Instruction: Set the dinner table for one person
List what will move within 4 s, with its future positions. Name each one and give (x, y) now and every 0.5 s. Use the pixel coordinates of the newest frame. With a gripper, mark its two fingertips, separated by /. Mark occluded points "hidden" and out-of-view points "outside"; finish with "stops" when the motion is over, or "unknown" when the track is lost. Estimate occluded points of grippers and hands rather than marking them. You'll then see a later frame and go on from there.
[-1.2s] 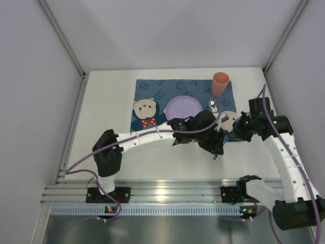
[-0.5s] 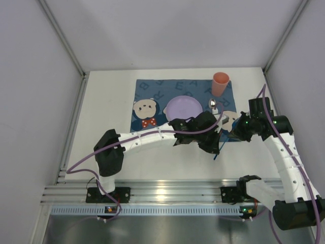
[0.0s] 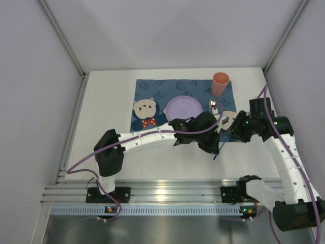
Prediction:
blue fork: (225, 140) (214, 136) (179, 116) (151, 101) (149, 108) (146, 114) stops
robot's left gripper: (218, 153)/(218, 153) (212, 148)/(212, 148) (175, 126)/(175, 126) (151, 117)/(151, 117) (148, 120)/(148, 120) (144, 127)/(148, 124) (129, 122)/(138, 118) (105, 128)/(121, 124) (99, 132)/(116, 128)
robot's right gripper: (226, 133)/(231, 137) (223, 120)/(238, 129) (227, 118)/(244, 128) (227, 120)/(245, 129) (227, 122)/(246, 132) (227, 124)/(246, 133) (229, 128)/(248, 136) (232, 131)/(250, 135) (233, 136)/(250, 140)

